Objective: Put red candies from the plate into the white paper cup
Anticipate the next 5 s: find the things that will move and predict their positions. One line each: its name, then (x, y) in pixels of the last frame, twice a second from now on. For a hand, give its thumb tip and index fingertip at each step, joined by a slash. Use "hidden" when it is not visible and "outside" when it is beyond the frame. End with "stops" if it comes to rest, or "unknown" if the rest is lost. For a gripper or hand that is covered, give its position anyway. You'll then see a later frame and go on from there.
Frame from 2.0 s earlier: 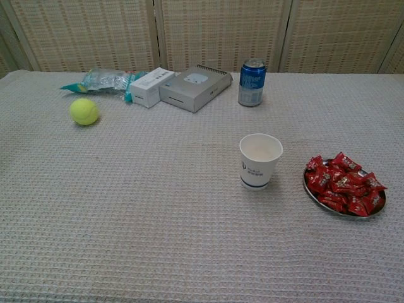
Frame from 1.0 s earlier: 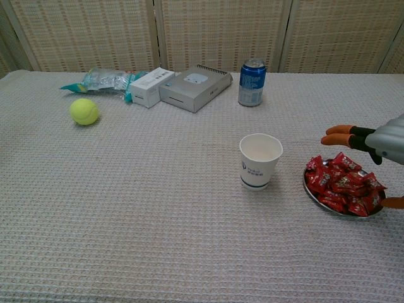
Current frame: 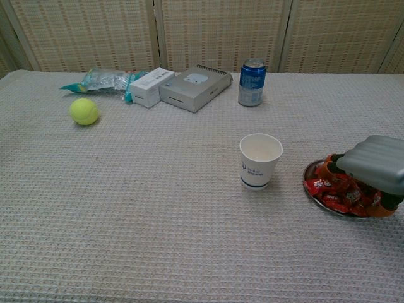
red wrapped candy: (351, 194) (352, 198) (352, 200) (344, 198) (338, 187) (318, 156) (281, 142) (263, 144) (263, 148) (264, 150) hidden
red wrapped candy: (341, 182) (344, 185) (342, 189) (337, 184) (338, 167) (323, 137) (288, 123) (267, 126) (265, 132) (265, 134) hidden
red wrapped candy: (372, 200) (375, 201) (393, 214) (386, 228) stops
red wrapped candy: (317, 186) (316, 184) (315, 180) (313, 174) (314, 165) stops
red wrapped candy: (326, 175) (331, 184) (330, 186) (323, 181) (317, 175) (300, 178) (294, 179) stops
right robot hand: (367, 210)/(320, 175) (365, 208)/(328, 179) (362, 205)/(332, 182) (356, 199)/(333, 182) (342, 179)/(332, 173) (322, 147)/(315, 140) (285, 133)/(281, 126) (266, 134)/(262, 127) (266, 139)/(262, 132) (268, 141)/(261, 132) (277, 138)/(257, 117)

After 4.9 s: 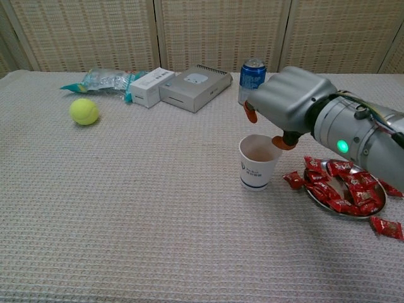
red wrapped candy: hidden hidden hidden hidden hidden (263, 126) (264, 130) (257, 150) (253, 161) stops
right robot hand: (273, 140)/(254, 122) (295, 128)/(269, 97) (279, 149)/(259, 129) (267, 160)/(252, 148) (265, 152)/(257, 142) (265, 137)/(260, 128) (265, 135)/(259, 127) (269, 141)/(252, 124) (322, 176)/(297, 155) (380, 215)/(356, 198) (401, 235)/(381, 220)

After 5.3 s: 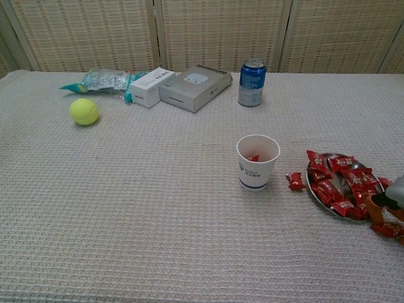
red wrapped candy: (387, 230) (387, 216) (332, 173) (272, 138) (251, 157) stops
red wrapped candy: (390, 187) hidden hidden (390, 187) (390, 187) (390, 187) (390, 187) (391, 188) (378, 168) (332, 144) (266, 138)
red wrapped candy: (318, 161) (312, 165) stops
right robot hand: (398, 240)/(379, 224) (390, 223)/(379, 211) (332, 180)/(326, 168) (273, 142)/(267, 131) (272, 149)/(258, 133) (344, 156)/(320, 131) (400, 194)/(370, 169) (398, 198)/(379, 180) (382, 178)/(371, 162) (334, 155)/(326, 140) (269, 146)/(258, 129)

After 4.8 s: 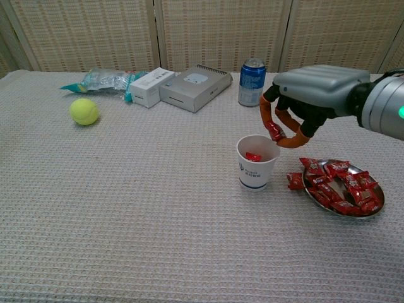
red wrapped candy: (275, 131) (251, 147) stops
red wrapped candy: (311, 166) (311, 166) (311, 166) (311, 166) (310, 166) (308, 167) (317, 169) (321, 164) (299, 137) (271, 135) (262, 143)
right robot hand: (277, 143)/(270, 128) (256, 150)/(242, 132) (292, 151)/(264, 114) (324, 169)/(300, 143) (324, 181)/(305, 160) (315, 180)/(300, 163) (317, 179)/(311, 166) (316, 174)/(314, 162) (291, 148)/(291, 136) (264, 146)/(258, 131) (257, 153)/(238, 126)

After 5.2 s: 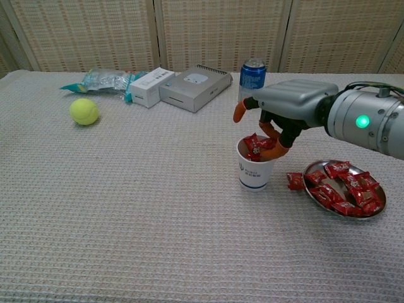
red wrapped candy: (266, 144) (264, 148) (259, 160) stops
red wrapped candy: (295, 181) (295, 181) (295, 181) (295, 181) (295, 181) (294, 180) (297, 181) (304, 174) (294, 145) (266, 145) (253, 154)
right robot hand: (260, 154)/(236, 121) (261, 147)/(231, 103) (288, 148)/(260, 111) (320, 166)/(299, 145) (308, 184)/(288, 164) (299, 189)/(284, 172) (299, 191)/(290, 177) (302, 183)/(298, 170) (290, 154)/(289, 141) (267, 146)/(253, 120) (303, 156)/(278, 125)

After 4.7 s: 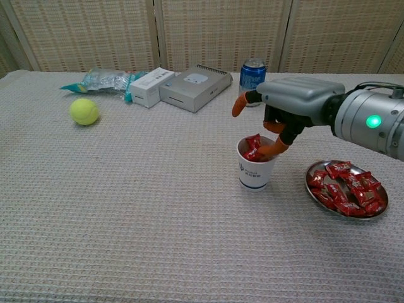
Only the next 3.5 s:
red wrapped candy: (318, 179) (318, 179) (318, 179) (319, 181) (320, 182) (329, 172) (290, 138) (256, 142)
right robot hand: (258, 150)/(234, 116) (332, 160)/(307, 132) (336, 189)/(314, 166) (331, 186)/(316, 174) (327, 184)/(318, 178) (333, 177)/(329, 166) (290, 147)/(290, 133) (264, 150)/(252, 130)

